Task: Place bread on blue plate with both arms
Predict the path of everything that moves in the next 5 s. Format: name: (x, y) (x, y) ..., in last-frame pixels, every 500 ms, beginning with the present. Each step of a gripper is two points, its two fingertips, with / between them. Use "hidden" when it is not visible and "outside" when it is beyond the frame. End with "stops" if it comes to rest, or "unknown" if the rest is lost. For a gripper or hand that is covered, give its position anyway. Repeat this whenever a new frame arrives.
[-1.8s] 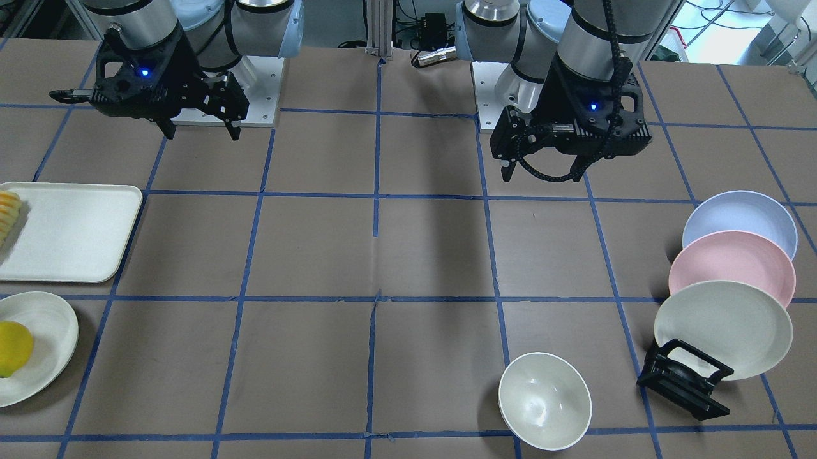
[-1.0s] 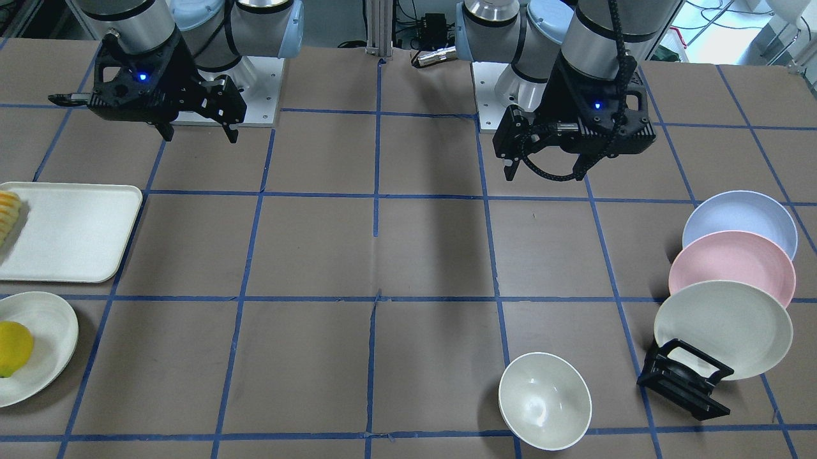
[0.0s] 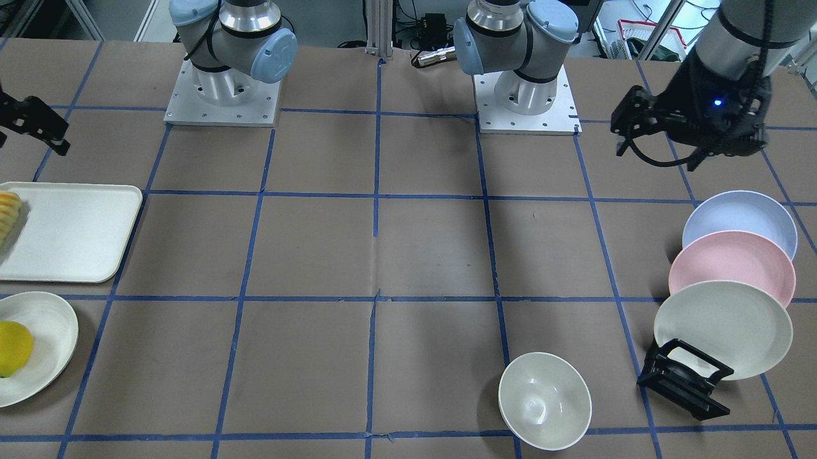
ridged yellow bread: (1, 218) (1, 218) (1, 218) (1, 218) (1, 218) (2, 217) (2, 212) (0, 200) (3, 197) (27, 201) (72, 194)
blue plate: (739, 231) (739, 231) (739, 231) (739, 231) (739, 231) (739, 231) (739, 231) (739, 231) (739, 231) (739, 231) (756, 227)
robot's left gripper: (682, 166)/(618, 153) (755, 168)/(702, 148) (777, 177)/(731, 156) (788, 178)/(747, 151) (784, 185)/(753, 150) (784, 204)/(768, 163) (775, 223)/(771, 182) (758, 217)/(768, 181) (767, 216)/(777, 181) (766, 208)/(770, 192) (770, 200)/(770, 200)
robot's right gripper: (67, 149)/(9, 142) outside outside outside (3, 230)/outside (9, 227)/outside outside outside outside (28, 203)/(22, 203) (70, 196)/(63, 195)

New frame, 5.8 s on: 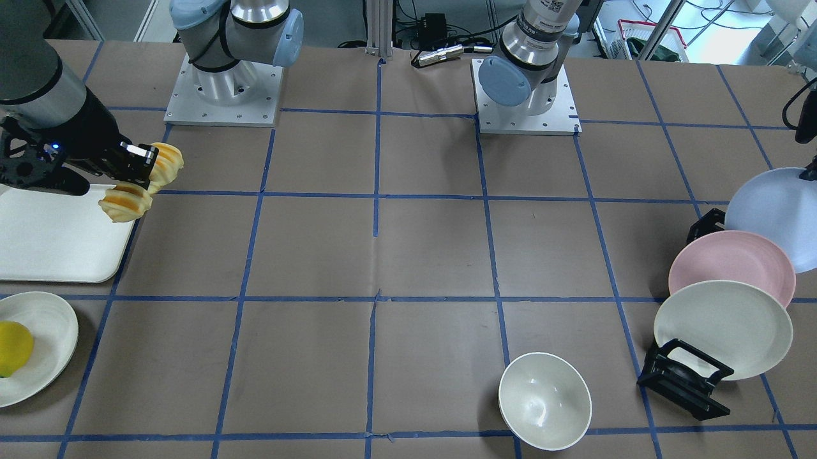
ridged yellow bread: (142, 182) (158, 181) (175, 179) (189, 179) (200, 180) (210, 181) (216, 183) (224, 192) (244, 219) (279, 242) (326, 263)
blue plate: (783, 221) (782, 213) (781, 205) (721, 215) (596, 244) (487, 269) (430, 282) (386, 292) (376, 294) stops
robot's left gripper: (804, 178)/(804, 178) outside outside (734, 174)/(734, 174) (606, 207)/(606, 207) (504, 227)/(504, 227) (441, 242)/(441, 242) (409, 254)/(409, 254) (393, 257)/(393, 257) (394, 262)/(406, 239) (422, 250)/(432, 211)
robot's right gripper: (146, 186)/(139, 185) (173, 181)/(167, 181) (185, 181)/(178, 180) (200, 180)/(193, 180) (211, 180)/(204, 180) (216, 182)/(209, 182) (221, 183)/(215, 183) (225, 188)/(218, 189) (240, 220)/(234, 221) (283, 242)/(277, 242) (334, 276)/(328, 276)

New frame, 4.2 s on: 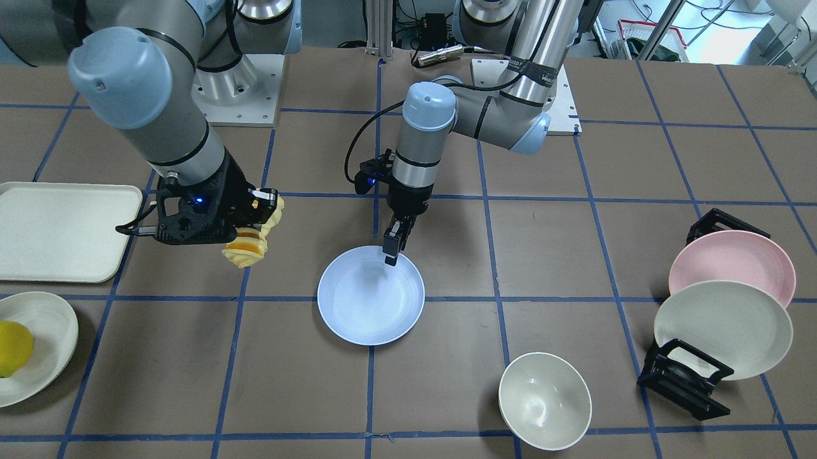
ridged yellow bread: (253, 231) (300, 251) (347, 272) (365, 279) (374, 281) (380, 283) stops
robot's left gripper: (391, 261)/(397, 250) (403, 260)/(416, 230) (443, 235)/(450, 192) (472, 195)/(468, 150) (521, 180)/(486, 140) (562, 186)/(499, 162) (599, 187)/(530, 174) (597, 170)/(532, 170) stops
robot's right gripper: (257, 229)/(251, 229) (305, 258)/(299, 257) (349, 281)/(344, 281) (368, 281)/(363, 281) (380, 281)/(375, 281) (385, 281)/(367, 281) (392, 281)/(345, 281) (333, 274)/(278, 271) (239, 203)/(178, 197) (221, 160)/(158, 152) (221, 146)/(159, 138)

